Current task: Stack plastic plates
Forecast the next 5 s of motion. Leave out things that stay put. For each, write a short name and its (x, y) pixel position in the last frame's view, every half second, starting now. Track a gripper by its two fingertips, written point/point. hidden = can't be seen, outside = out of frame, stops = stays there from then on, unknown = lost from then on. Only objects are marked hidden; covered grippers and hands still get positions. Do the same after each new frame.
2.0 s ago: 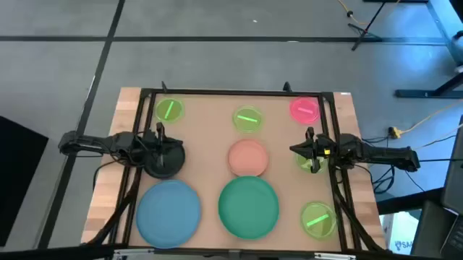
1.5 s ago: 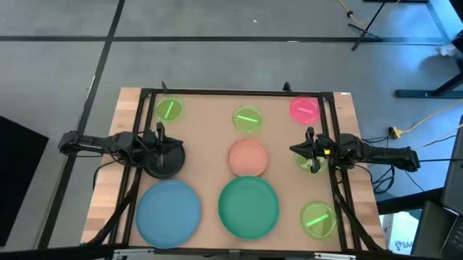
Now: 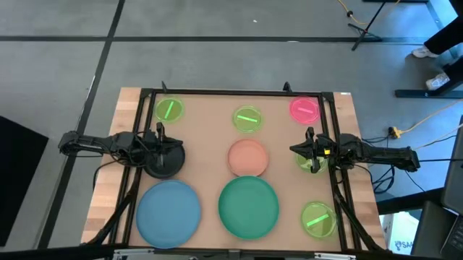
robot's left gripper: (183, 142)/(183, 142) (183, 142)/(183, 142) (182, 140)/(182, 140) (189, 141)/(189, 141) (199, 138)/(199, 138) (212, 145)/(212, 151) (220, 148)/(221, 155) (222, 149)/(222, 157) (216, 171)/(215, 178) (205, 168)/(205, 176) (202, 154)/(204, 162)
robot's right gripper: (290, 149)/(290, 149) (290, 147)/(290, 147) (290, 144)/(290, 144) (281, 146)/(281, 145) (269, 149)/(269, 149) (263, 161)/(262, 156) (261, 164)/(262, 156) (255, 168)/(256, 160) (238, 180)/(238, 171) (216, 190)/(217, 181) (199, 196)/(201, 188)

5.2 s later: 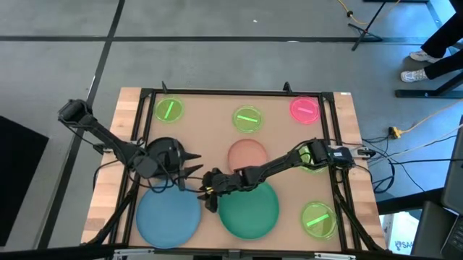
large teal plate: (249, 207) (249, 207) (249, 207) (249, 207) (249, 207) (246, 213) (233, 217) (208, 218) (181, 219) (172, 216) (170, 215)
robot's left gripper: (202, 157)/(203, 166) (203, 170)/(204, 178) (210, 166)/(211, 174) (209, 168)/(210, 176) (209, 169)/(210, 177) (209, 170)/(210, 178) (209, 168)/(210, 176) (209, 159)/(210, 167) (210, 164)/(209, 172) stops
robot's right gripper: (198, 197)/(200, 189) (233, 195)/(233, 186) (270, 190)/(273, 182) (272, 192)/(276, 184) (268, 191)/(273, 184) (265, 192)/(266, 191) (243, 187)/(243, 187) (221, 186)/(221, 185) (193, 187)/(193, 186) (187, 183)/(187, 182) (186, 185)/(188, 180)

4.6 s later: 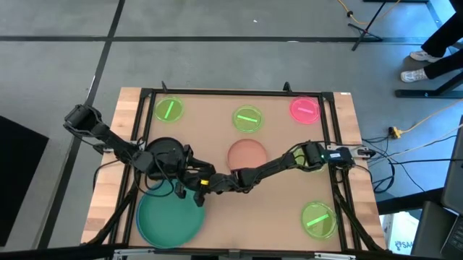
black plate: (163, 157) (163, 157) (163, 157) (163, 157) (163, 157) (163, 157) (163, 157) (163, 157) (164, 155) (168, 152) (178, 164)
robot's left gripper: (210, 165)/(209, 173) (210, 165)/(209, 174) (209, 170)/(208, 179) (225, 181)/(224, 189) (223, 188)/(221, 197) (219, 180)/(218, 188) (200, 164)/(203, 170) (182, 158)/(187, 164) (178, 162)/(183, 167) (178, 162)/(178, 163) (187, 176)/(187, 177)
robot's right gripper: (187, 183)/(187, 182) (187, 185)/(189, 179) (217, 180)/(220, 173) (238, 178)/(239, 173) (239, 182)/(240, 176) (260, 188)/(261, 181) (272, 187)/(274, 181) stops

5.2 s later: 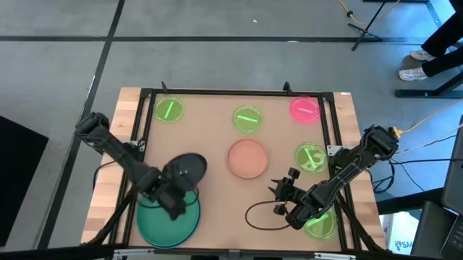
black plate: (184, 173) (174, 198) (170, 203) (167, 207) (167, 210) (167, 213) stops
salmon pink plate: (248, 158) (248, 158) (248, 158) (248, 158) (248, 158) (248, 158) (245, 158) (241, 158) (232, 162) (208, 183) (184, 203)
robot's left gripper: (187, 190)/(187, 191) (171, 216)/(171, 217) (162, 226)/(162, 227) (164, 221)/(164, 225) (190, 206)/(190, 212) (220, 185)/(220, 190) (237, 176)/(237, 180) (238, 174)/(238, 177) (236, 178)/(236, 179) (210, 198)/(210, 199) (177, 225)/(177, 226)

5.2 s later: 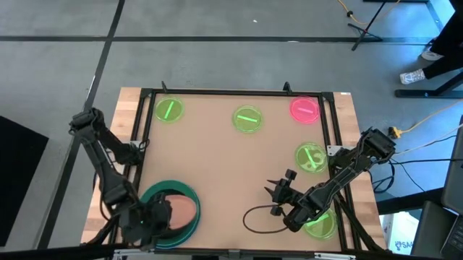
translucent green plate: (311, 157) (311, 157) (311, 157) (311, 157) (311, 157) (309, 156) (305, 157) (301, 160) (301, 158) (295, 162) (282, 172)
robot's left gripper: (171, 229)/(170, 230) (169, 229)/(169, 231) (184, 213)/(183, 220) (197, 201)/(198, 207) (200, 202)/(201, 208) stops
robot's right gripper: (265, 187)/(267, 181) (265, 188)/(267, 182) (265, 189)/(267, 183) (282, 179)/(285, 173) (298, 173)/(302, 168) (301, 169)/(305, 165) (303, 171)/(307, 166) (295, 176)/(298, 171) (298, 173)/(299, 169) (295, 174)/(295, 174) (280, 191)/(280, 191)

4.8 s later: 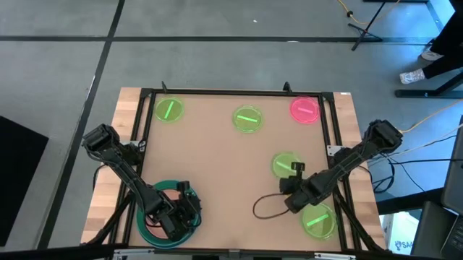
translucent green plate: (287, 167) (271, 181) (266, 186) (266, 186) (263, 184) (257, 180) (233, 189) (182, 216) (169, 215) stops
robot's left gripper: (201, 201)/(202, 208) (209, 206)/(209, 213) (230, 198)/(229, 207) (249, 194)/(247, 202) (256, 190)/(254, 198) (253, 193)/(253, 194) (231, 203)/(231, 204) (173, 231)/(173, 231) (168, 230)/(168, 234) (184, 184)/(186, 191) (177, 142)/(180, 149)
robot's right gripper: (286, 183)/(286, 183) (266, 203)/(266, 202) (262, 212)/(261, 203) (263, 216)/(262, 206) (263, 216)/(262, 205) (263, 215)/(262, 205) (264, 215)/(264, 205) (264, 215)/(264, 205) (264, 215)/(264, 205) (264, 214)/(264, 204) (261, 203)/(262, 193)

